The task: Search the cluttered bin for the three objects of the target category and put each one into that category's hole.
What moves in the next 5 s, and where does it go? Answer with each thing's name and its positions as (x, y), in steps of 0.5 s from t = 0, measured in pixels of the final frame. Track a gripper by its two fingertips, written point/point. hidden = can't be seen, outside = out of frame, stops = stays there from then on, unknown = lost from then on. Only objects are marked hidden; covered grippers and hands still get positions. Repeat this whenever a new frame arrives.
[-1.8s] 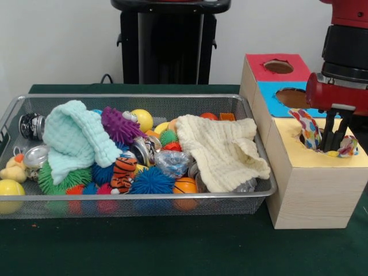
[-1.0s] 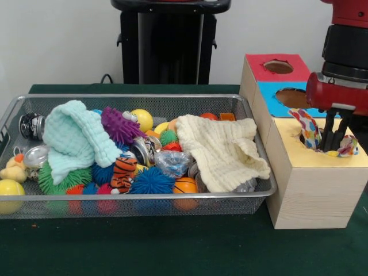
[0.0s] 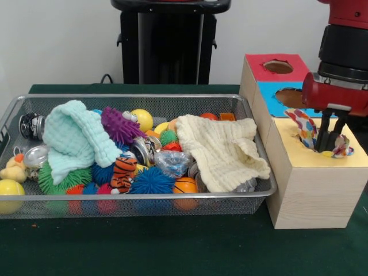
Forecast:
multicoloured polka-dot cloth: (318, 139) (318, 137) (319, 135) (320, 135) (321, 135) (323, 134) (325, 134) (325, 136) (325, 139) stops
gripper: (323, 152)/(323, 152) (314, 149)/(314, 149) (298, 138)/(298, 138) (296, 137)/(296, 137) (298, 137)/(298, 137) (306, 137)/(306, 137) (317, 135)/(317, 135) (312, 144)/(312, 144) (306, 160)/(306, 160) (301, 171)/(301, 171) (301, 172)/(301, 172)

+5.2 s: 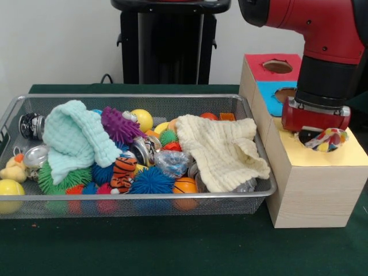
gripper: (300, 169)/(300, 169) (311, 136)/(311, 136) (324, 108)/(324, 108) (337, 83)/(337, 83) outside outside outside outside outside outside (354, 105)/(354, 105)

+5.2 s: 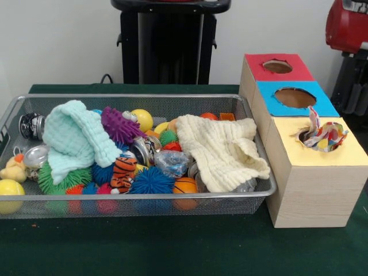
gripper: (351, 110)/(351, 110) (344, 127)/(344, 127) (343, 134)/(343, 134) (331, 137)/(331, 137) (316, 141)/(316, 141) (319, 144)/(319, 144) (317, 140)/(317, 140) (308, 135)/(308, 135) (317, 136)/(317, 136) (329, 134)/(329, 134) (331, 135)/(331, 135)

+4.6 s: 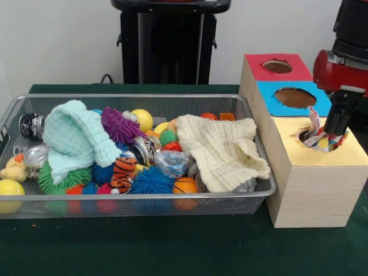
gripper: (329, 134)/(329, 134) (331, 135)/(331, 135) (332, 140)/(332, 140) (330, 141)/(330, 141) (318, 136)/(318, 136) (317, 136)/(317, 136) (319, 136)/(319, 136) (323, 136)/(323, 136) (326, 137)/(326, 137) (324, 137)/(324, 137) (320, 139)/(320, 139)

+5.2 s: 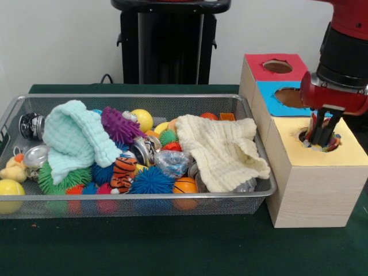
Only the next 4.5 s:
gripper: (315, 144)/(315, 144) (305, 152)/(305, 152) (305, 161)/(305, 161) (308, 164)/(308, 164) (313, 169)/(313, 169) (315, 158)/(315, 158) (321, 115)/(321, 115) (336, 93)/(336, 93) (333, 85)/(333, 85) (306, 63)/(306, 63)

